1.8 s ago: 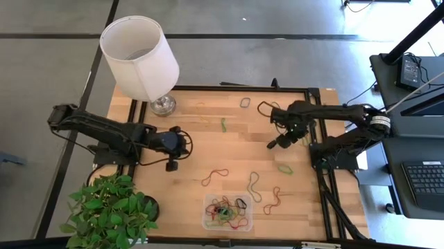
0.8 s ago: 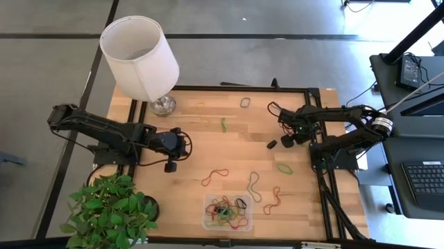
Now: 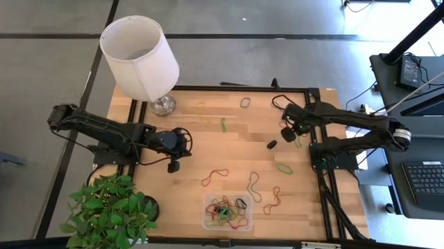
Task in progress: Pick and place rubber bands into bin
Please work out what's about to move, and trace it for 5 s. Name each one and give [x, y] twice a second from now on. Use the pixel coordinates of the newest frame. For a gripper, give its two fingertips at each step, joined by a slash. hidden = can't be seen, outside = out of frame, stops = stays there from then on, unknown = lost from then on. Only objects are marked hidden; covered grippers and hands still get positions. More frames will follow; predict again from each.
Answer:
light green rubber band: [298, 140] hidden hidden hidden hidden hidden [225, 216] [225, 216] hidden [236, 218] [235, 218]
robot's right gripper: [297, 130]/[297, 130] [296, 145]/[302, 142] [295, 144]/[296, 144] [277, 144]/[278, 144] [240, 175]/[240, 175] [236, 221]/[236, 221] [240, 222]/[241, 221] [238, 224]/[243, 219] [235, 213]/[235, 213] [234, 202]/[234, 202] [246, 174]/[246, 174]

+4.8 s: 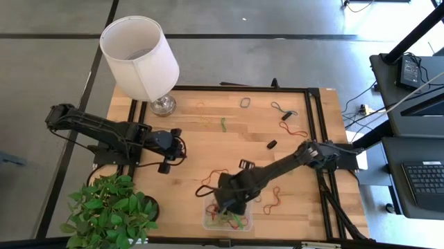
robot's left gripper: [187, 157]/[187, 157] [193, 152]/[193, 152] [193, 149]/[193, 149] [193, 145]/[193, 145] [193, 143]/[193, 143] [192, 144]/[192, 144] [191, 145]/[191, 145] [190, 147]/[190, 147] stops
robot's right gripper: [239, 186]/[239, 186] [252, 166]/[252, 166] [274, 148]/[276, 145] [269, 139]/[279, 134] [267, 146]/[279, 141] [268, 149]/[268, 149] [257, 148]/[258, 148] [236, 172]/[236, 172] [217, 205]/[217, 205] [218, 213]/[220, 210] [221, 217]/[225, 206]

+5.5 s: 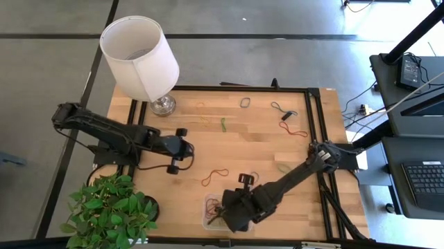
red rubber band: [214, 176] [214, 176] [214, 176] [214, 176] [214, 176] [215, 174] hidden hidden hidden hidden [218, 205]
robot's left gripper: [193, 155]/[193, 155] [215, 161]/[215, 161] [223, 164]/[222, 168] [218, 168]/[218, 175] [215, 171]/[215, 174] [218, 170]/[218, 170] [231, 172]/[231, 172] [231, 195]/[231, 195] [222, 206]/[222, 206] [218, 203]/[218, 208] [226, 189]/[226, 189]
robot's right gripper: [234, 201]/[234, 198] [256, 194]/[256, 194] [275, 184]/[275, 184] [280, 180]/[280, 179] [279, 178]/[279, 178] [280, 177]/[280, 177] [289, 174]/[289, 174] [291, 176]/[291, 176] [289, 180]/[289, 180] stops

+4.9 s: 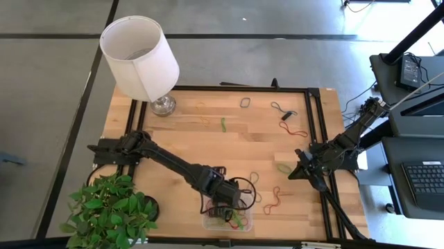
robot's left gripper: [224, 193]/[224, 196] [228, 177]/[228, 177] [211, 156]/[211, 156] [204, 149]/[204, 149] [205, 147]/[205, 147] [205, 147]/[205, 147] [205, 147]/[205, 147] [205, 149]/[205, 149] [204, 157]/[204, 157] [202, 162]/[202, 162] [201, 162]/[201, 162]
robot's right gripper: [289, 180]/[289, 179] [282, 164]/[281, 164] [272, 133]/[275, 129] [261, 108]/[267, 103] [263, 105]/[270, 101] [276, 106]/[284, 104] [281, 112]/[285, 111] [283, 113]/[283, 113] [287, 105]/[287, 105] [275, 127]/[275, 127] [248, 160]/[248, 160]

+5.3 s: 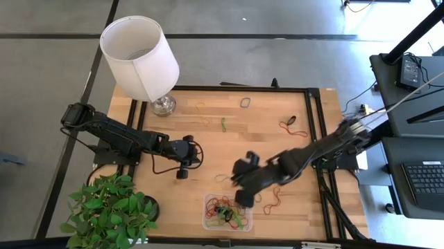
teal rubber band: [227, 179] hidden hidden hidden hidden [225, 211] stops
robot's left gripper: [200, 162]/[200, 162] [201, 160]/[201, 160] [200, 160]/[200, 160] [200, 160]/[200, 160] [200, 160]/[200, 160] [202, 157]/[202, 157] [214, 150]/[214, 150] [229, 136]/[229, 137] [226, 120]/[229, 122] [224, 118]/[227, 120] [222, 127]/[225, 129]
robot's right gripper: [232, 180]/[232, 180] [225, 204]/[225, 204] [230, 214]/[231, 212] [225, 215]/[228, 208] [226, 207]/[226, 206] [236, 192]/[236, 192] [260, 172]/[260, 172] [272, 166]/[272, 166] [273, 166]/[273, 166] [271, 155]/[271, 155] [271, 152]/[271, 152]

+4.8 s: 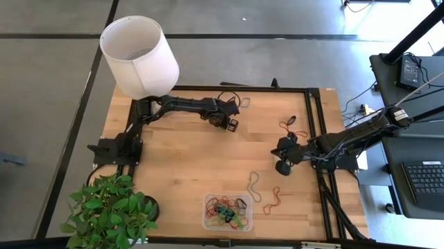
narrow green rubber band: [223, 124] hidden hidden hidden hidden hidden hidden [214, 203] stops
robot's left gripper: [221, 124]/[224, 125] [225, 133]/[225, 134] [236, 150]/[236, 150] [234, 185]/[234, 185] [221, 204]/[221, 204] [217, 205]/[217, 208] [215, 197]/[215, 203] [220, 175]/[220, 175] [215, 151]/[215, 151] [209, 140]/[209, 140] [208, 138]/[208, 138]
robot's right gripper: [271, 153]/[271, 152] [271, 154]/[271, 154] [276, 163]/[276, 163] [276, 164]/[276, 163] [272, 164]/[272, 164] [269, 164]/[269, 164] [268, 165]/[268, 164] [264, 165]/[264, 164] [261, 140]/[261, 140] [274, 102]/[281, 100] [286, 119]/[296, 118]

